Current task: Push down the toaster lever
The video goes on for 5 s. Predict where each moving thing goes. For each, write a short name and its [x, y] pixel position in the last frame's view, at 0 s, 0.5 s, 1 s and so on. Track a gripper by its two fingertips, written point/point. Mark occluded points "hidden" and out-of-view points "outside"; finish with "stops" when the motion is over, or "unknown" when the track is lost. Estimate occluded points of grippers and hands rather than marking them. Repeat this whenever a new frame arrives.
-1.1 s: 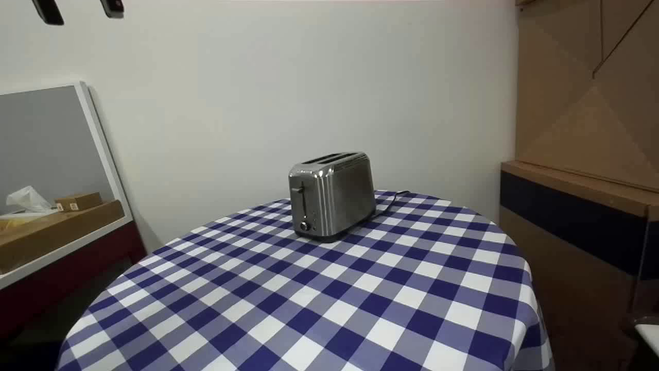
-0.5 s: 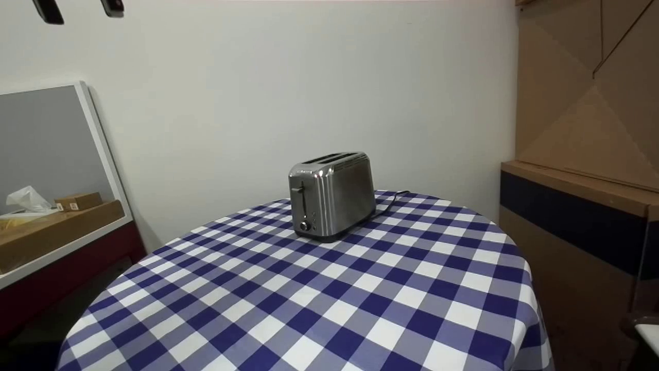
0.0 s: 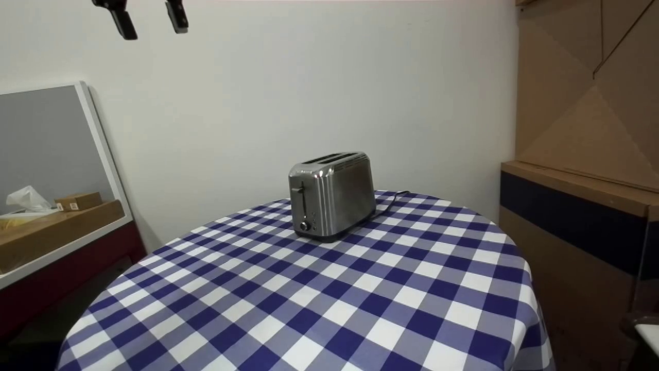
toaster lever: [297, 190] [297, 190] [297, 190] [297, 190] [297, 190] [297, 190] [297, 193] [298, 201] [300, 212] stops
gripper: [182, 33]/[135, 40] [247, 54]/[207, 60] [276, 82]/[252, 85] [283, 107]/[281, 107] [290, 140]/[290, 140] [298, 168]/[297, 168] [304, 190]/[304, 190] [301, 200]/[301, 200] [303, 213]/[302, 213] [302, 211]/[302, 211] [284, 174]/[284, 174]

